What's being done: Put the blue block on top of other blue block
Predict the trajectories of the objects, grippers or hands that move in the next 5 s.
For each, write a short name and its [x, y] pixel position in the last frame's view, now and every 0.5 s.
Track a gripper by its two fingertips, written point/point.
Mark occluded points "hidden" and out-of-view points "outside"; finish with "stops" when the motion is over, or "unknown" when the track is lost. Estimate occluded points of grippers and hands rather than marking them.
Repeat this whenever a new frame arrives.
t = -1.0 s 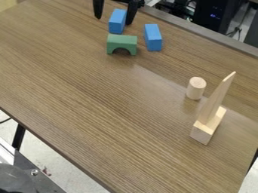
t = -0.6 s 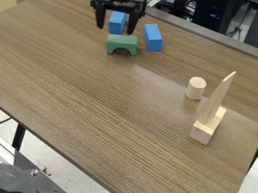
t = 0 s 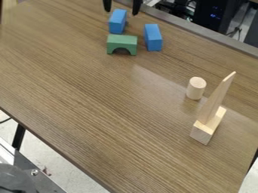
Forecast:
blue rectangular block: [117, 21] [117, 21] [117, 21] [115, 20] [116, 6] [127, 9] [136, 15] [143, 14] [147, 19] [150, 24] [150, 26]
black robot gripper: [108, 12]/[134, 15] [105, 12]/[130, 16] [102, 15]/[125, 19] [105, 19]/[123, 22] [107, 6]/[125, 8] [117, 8]/[137, 10] [125, 17]/[146, 17] [133, 17]/[153, 15] [137, 22]/[157, 20] [140, 26]/[160, 24] [141, 28]/[160, 27]

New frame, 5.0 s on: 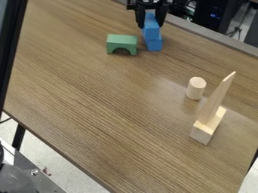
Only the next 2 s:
black robot gripper: [141, 28]/[160, 27] [144, 27]/[163, 26] [146, 27]/[164, 26] [144, 30]/[165, 29] [141, 34]/[167, 34]

